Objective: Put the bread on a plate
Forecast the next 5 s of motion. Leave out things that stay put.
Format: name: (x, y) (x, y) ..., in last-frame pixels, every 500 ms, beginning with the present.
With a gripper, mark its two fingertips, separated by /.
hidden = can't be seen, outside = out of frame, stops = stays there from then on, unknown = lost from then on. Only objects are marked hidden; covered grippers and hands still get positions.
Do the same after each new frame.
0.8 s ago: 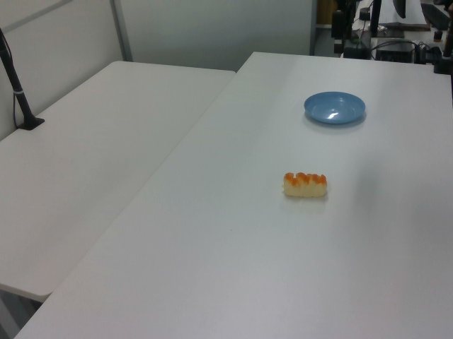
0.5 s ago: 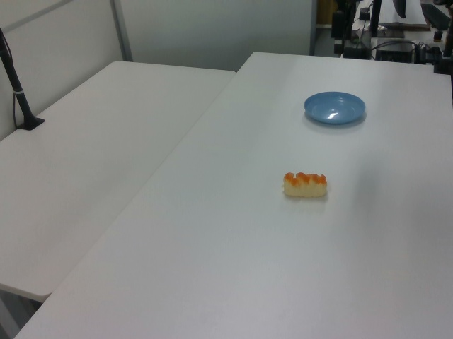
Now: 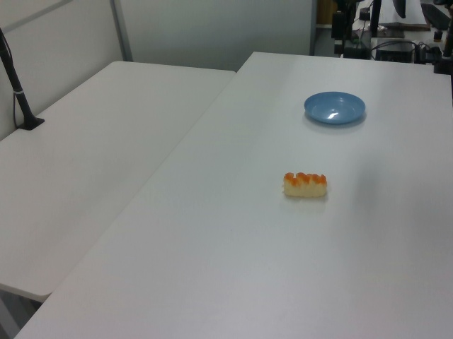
yellow bread with orange top: (305, 185) (305, 185) (305, 185) (305, 185) (305, 185) (305, 185) (305, 185) (305, 186) (304, 186) (312, 165) (320, 89)
gripper: (346, 40)/(339, 54) (347, 41)/(339, 55) (349, 51)/(342, 65) (344, 77)/(339, 92) (326, 106)/(326, 124) (310, 149)/(310, 169) (307, 169)/(307, 190) (306, 180)/(306, 196) (306, 185)/(306, 191) (313, 165)/(314, 171) (321, 90)/(320, 95)

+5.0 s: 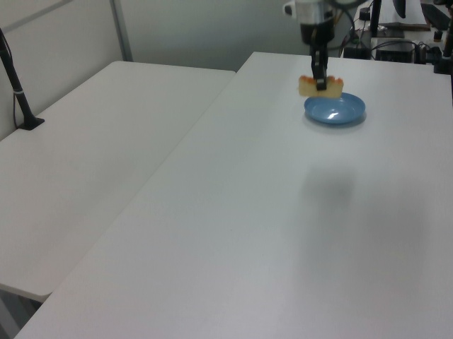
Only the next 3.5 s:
yellow bread with orange top: (321, 87) (339, 52) (337, 65) (335, 85) (331, 103) (330, 107) stops
gripper: (322, 88)/(321, 93) (341, 50)/(339, 55) (339, 62)/(337, 67) (338, 82)/(336, 90) (335, 90)/(329, 104) (335, 75)/(324, 91) (339, 45)/(327, 59) (338, 54)/(328, 68)

